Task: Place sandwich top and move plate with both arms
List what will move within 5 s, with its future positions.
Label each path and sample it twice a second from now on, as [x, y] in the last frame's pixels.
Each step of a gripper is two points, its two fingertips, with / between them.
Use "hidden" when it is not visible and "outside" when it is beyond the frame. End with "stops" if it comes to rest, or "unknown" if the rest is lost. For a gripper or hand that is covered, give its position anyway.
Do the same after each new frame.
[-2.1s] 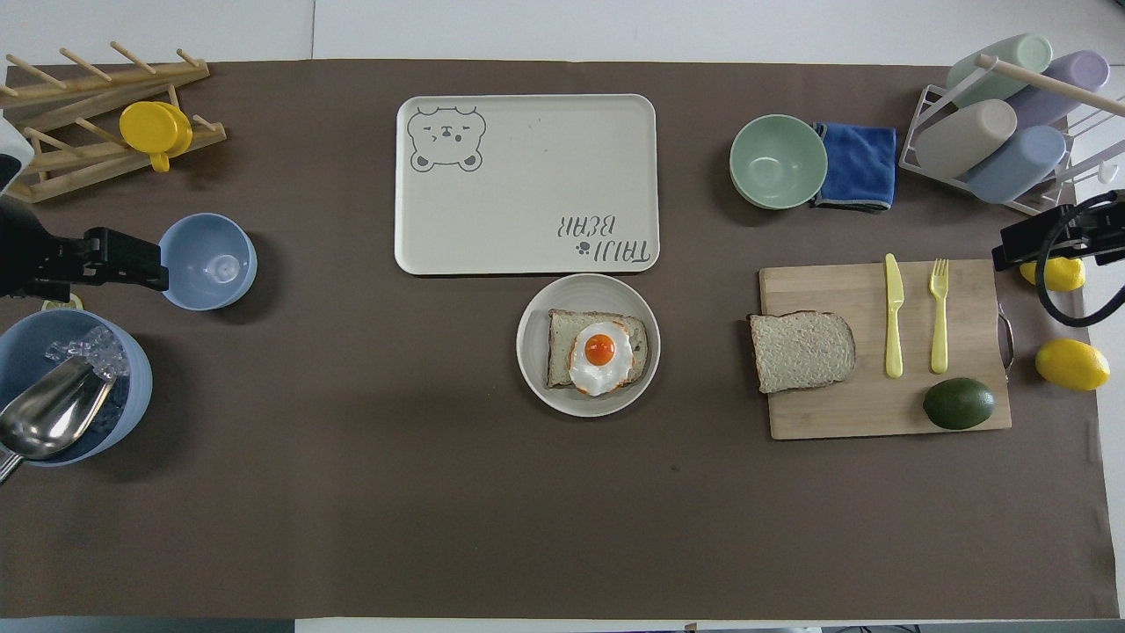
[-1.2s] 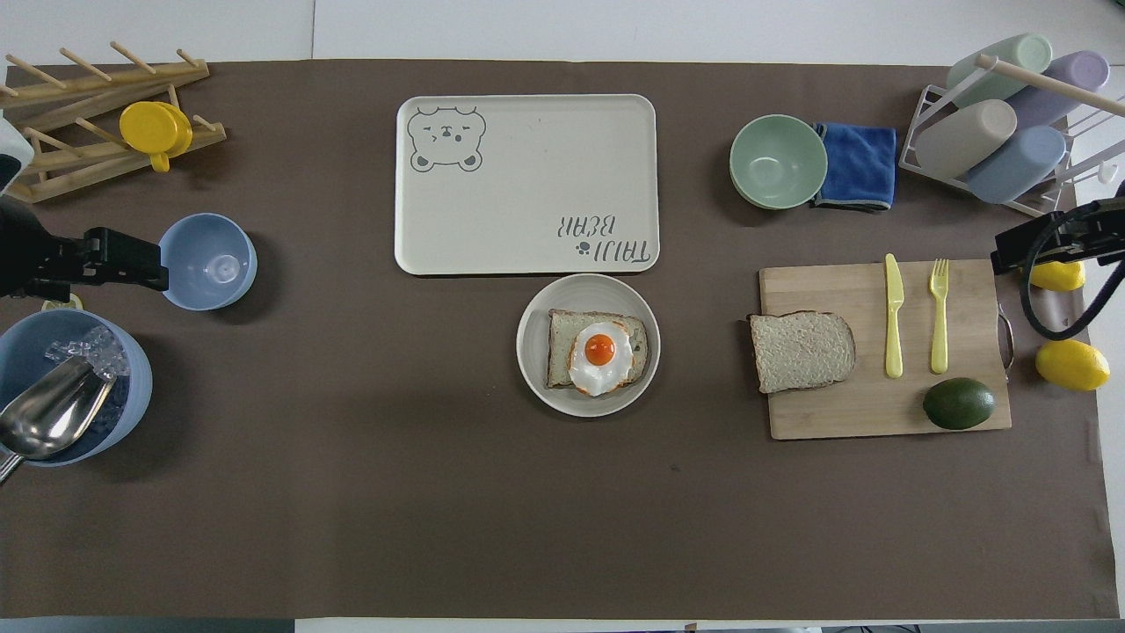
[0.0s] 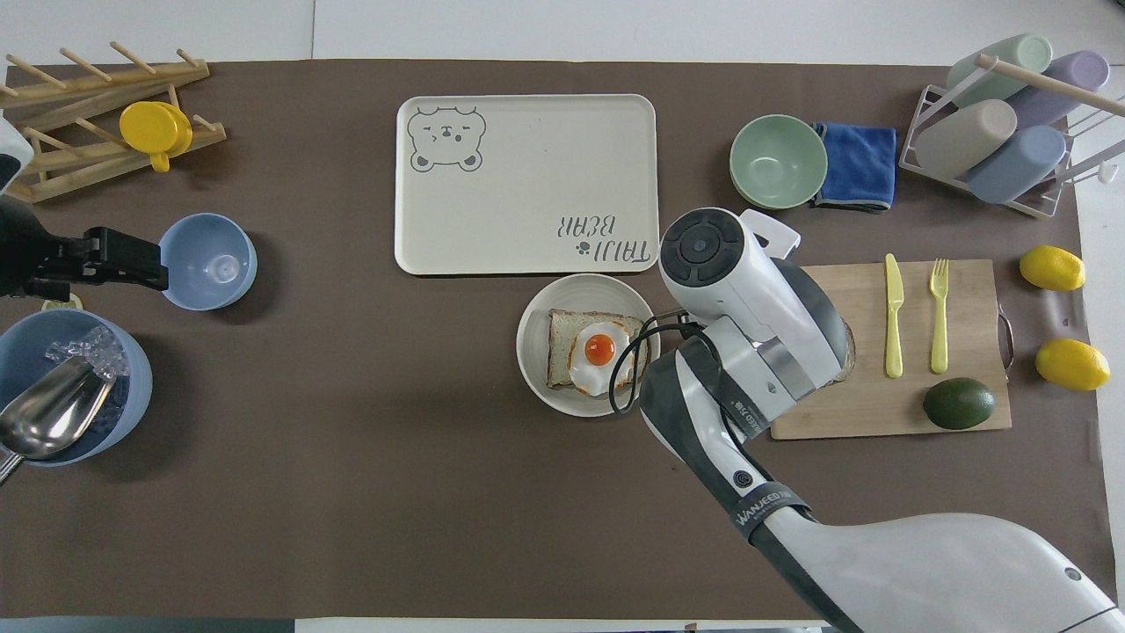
plain bread slice: [802, 350] hidden hidden hidden hidden hidden hidden [667, 357] [609, 352] stops
robot's right gripper: [777, 315]/[712, 329] [793, 327]/[730, 339] [793, 332]/[744, 341] [789, 333]/[747, 340] [775, 331]/[768, 333] [801, 319]/[795, 320] [751, 347]/[745, 349] [646, 349]/[640, 351] [588, 342]/[583, 344] [585, 338]/[580, 340] [562, 339]/[557, 341]

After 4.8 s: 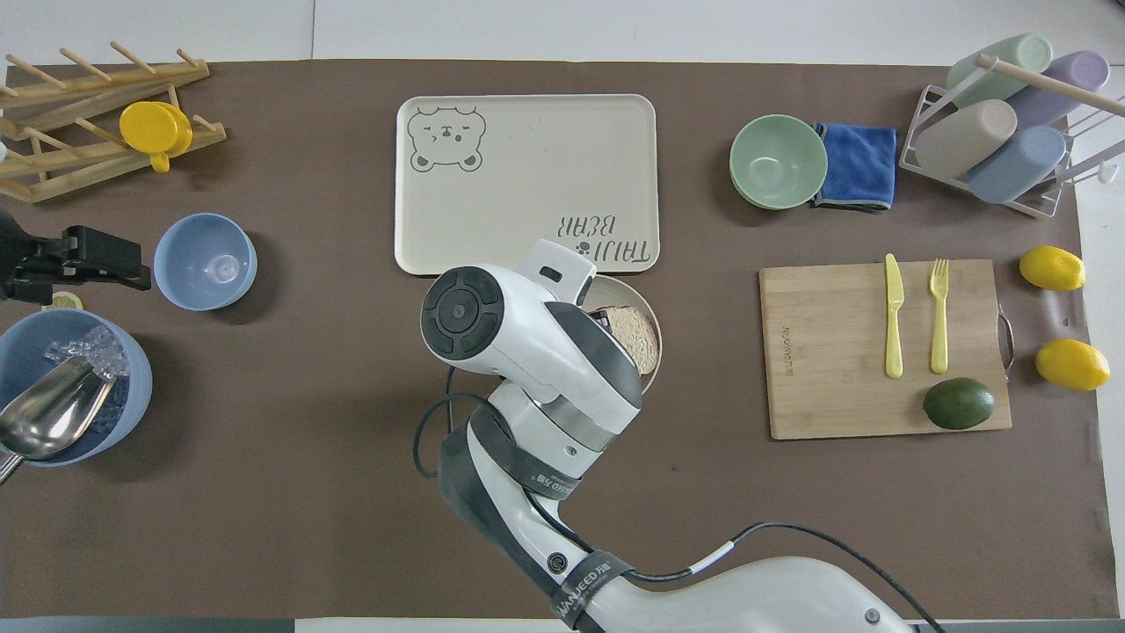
robot's left gripper: [138, 276]/[45, 292] [141, 283]/[49, 299] [142, 285]/[51, 301] [141, 284]/[51, 300] [181, 287]/[97, 301] [330, 299]/[257, 307] [455, 298]/[391, 301] [518, 314]/[459, 315] [527, 318]/[472, 321] [530, 324]/[486, 327] [537, 329]/[501, 332]
robot's right gripper: [575, 339]/[570, 341] [563, 338]/[558, 340] [571, 335]/[565, 336] [579, 338]/[545, 340] [623, 309]/[553, 311] [758, 285]/[676, 283] [941, 296]/[847, 298] [1052, 306]/[956, 308] [1057, 314]/[963, 314] [1056, 313]/[963, 315] [1092, 308]/[1000, 310]

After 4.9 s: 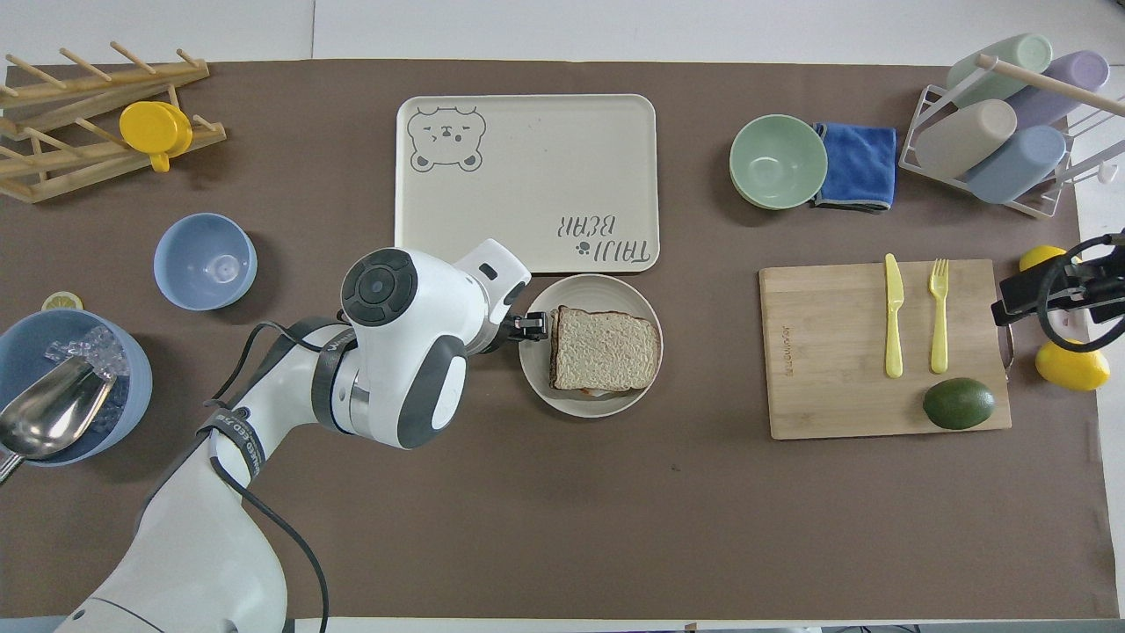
plain bread slice: [603, 350] [601, 341] [601, 343] [571, 310] [541, 246] [534, 201] [528, 170] stops
round white plate: [589, 345] [591, 338] [591, 338] [557, 307] [529, 246] [525, 203] [520, 174] stops
bread slice with fried egg: [596, 352] [596, 345] [596, 346] [566, 316] [538, 253] [530, 208] [524, 177] stops
robot's left gripper: [537, 329]/[499, 331] [527, 332]/[523, 333] [526, 332]/[523, 333] [492, 309]/[489, 310] [458, 251]/[455, 252] [457, 204]/[454, 205] [453, 185]/[450, 187] [454, 178]/[451, 179] [463, 188]/[458, 191] [473, 183]/[427, 205] [382, 177]/[322, 198]
robot's right gripper: [1092, 311]/[1000, 314] [1096, 297]/[1003, 300] [1096, 297]/[1003, 299] [1096, 297]/[1003, 299] [1097, 297]/[1004, 300] [1097, 297]/[1004, 300] [1097, 297]/[1004, 300] [1091, 295]/[998, 299] [1060, 290]/[968, 301] [1075, 284]/[981, 298] [1095, 280]/[1000, 291]

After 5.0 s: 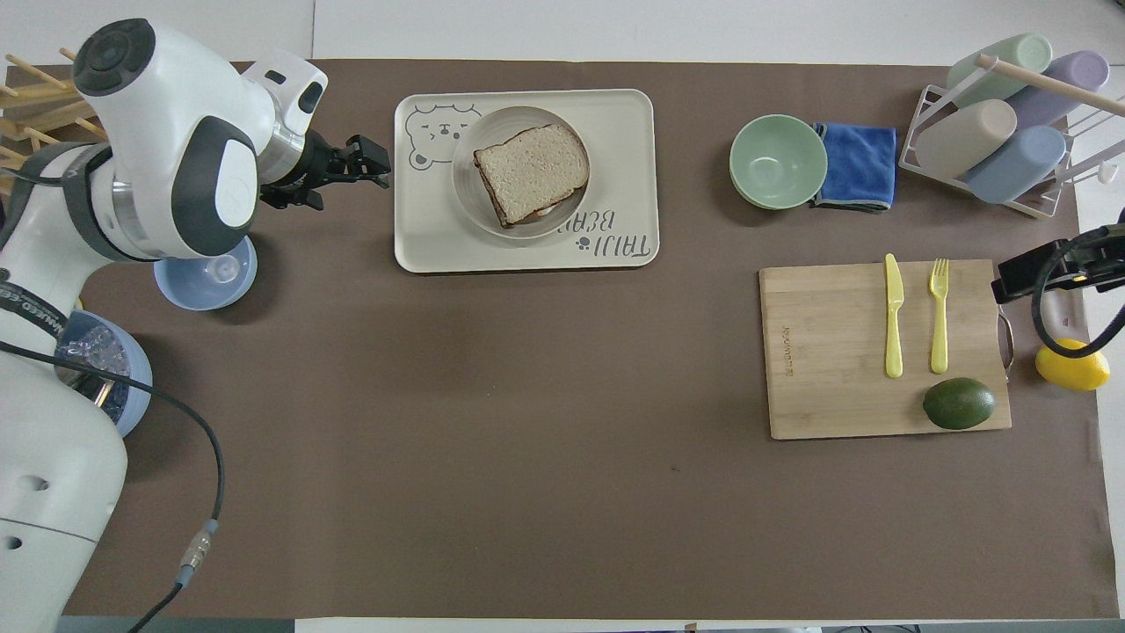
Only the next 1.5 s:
robot's left gripper: [382, 177]/[322, 198] [314, 200]/[240, 217] [193, 279]/[105, 290] [210, 302]/[119, 305]

